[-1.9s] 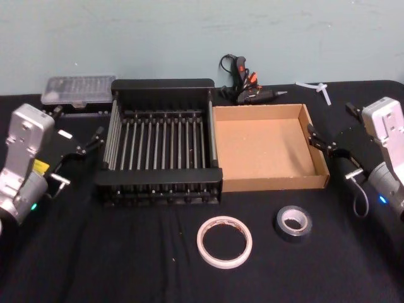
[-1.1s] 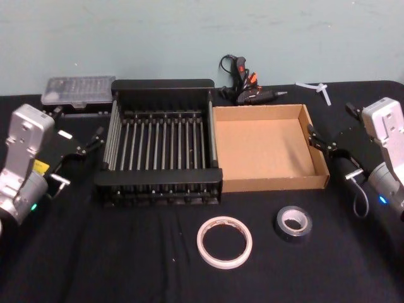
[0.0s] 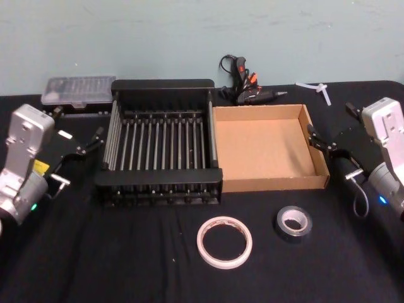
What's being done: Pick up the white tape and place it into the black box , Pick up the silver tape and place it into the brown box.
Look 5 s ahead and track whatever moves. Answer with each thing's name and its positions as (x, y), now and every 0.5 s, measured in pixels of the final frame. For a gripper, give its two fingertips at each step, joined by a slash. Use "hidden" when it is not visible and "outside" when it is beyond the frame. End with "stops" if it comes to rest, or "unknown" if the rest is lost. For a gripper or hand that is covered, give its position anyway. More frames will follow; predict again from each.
robot's right gripper: (308, 122)/(344, 103) (307, 121)/(343, 103) (304, 130)/(340, 114) (296, 154)/(331, 137) (297, 177)/(332, 160) (296, 195)/(330, 178) (291, 204)/(324, 188) (290, 210)/(323, 194) (289, 211)/(322, 195) (289, 212)/(321, 196) (292, 210)/(318, 197)

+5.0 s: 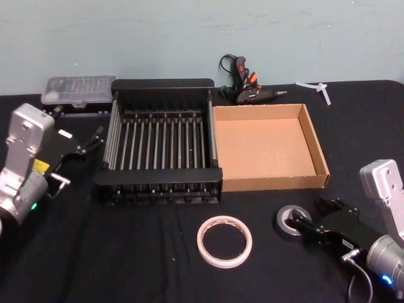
silver tape roll: (294, 224) (298, 221) (299, 221) (296, 209) (290, 181) (283, 150) (274, 131) (267, 127) (264, 130) (270, 134) (270, 134)
robot's right gripper: (292, 210)/(318, 197) (300, 206)/(311, 201) (304, 205)/(309, 203) (301, 196)/(305, 193) (295, 165)/(300, 162) (290, 130)/(296, 127) (280, 112)/(285, 110) (271, 110)/(276, 108) (269, 114)/(274, 112) (264, 115)/(278, 108) (257, 118)/(285, 106)

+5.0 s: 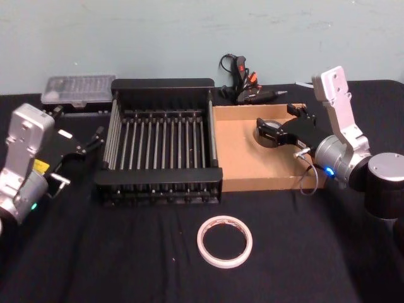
robot's right gripper: (257, 118)/(285, 106) (256, 118)/(286, 105) (256, 119)/(288, 105) (251, 139)/(282, 120) (241, 187)/(269, 162) (231, 218)/(259, 191) (225, 226)/(252, 198) (223, 231)/(250, 203) (222, 232)/(248, 205) stops

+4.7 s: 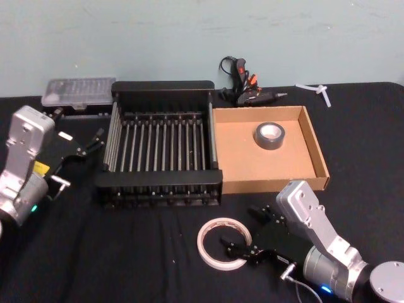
white tape roll: (225, 242) (225, 242) (226, 243) (227, 244) (226, 237) (222, 220) (217, 201) (202, 166) (188, 145) (173, 129) (170, 126)
robot's right gripper: (221, 233)/(248, 206) (223, 231)/(245, 208) (230, 224)/(240, 214) (235, 221)/(238, 218) (234, 219)/(237, 216) (231, 202)/(234, 198) (225, 176)/(228, 172) (212, 139)/(216, 135) (197, 119)/(200, 116) (182, 105)/(185, 102) (181, 106)/(184, 104)

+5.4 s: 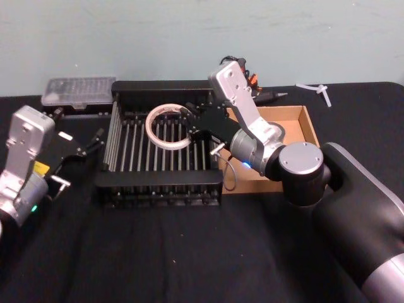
white tape roll: (170, 127) (175, 150) stops
robot's right gripper: (181, 106)/(185, 103) (173, 110)/(189, 98) (167, 115)/(195, 94) (167, 115)/(196, 94) (185, 91)/(217, 71) (238, 81)/(273, 66) (272, 102)/(308, 90) (276, 110)/(311, 98) stops

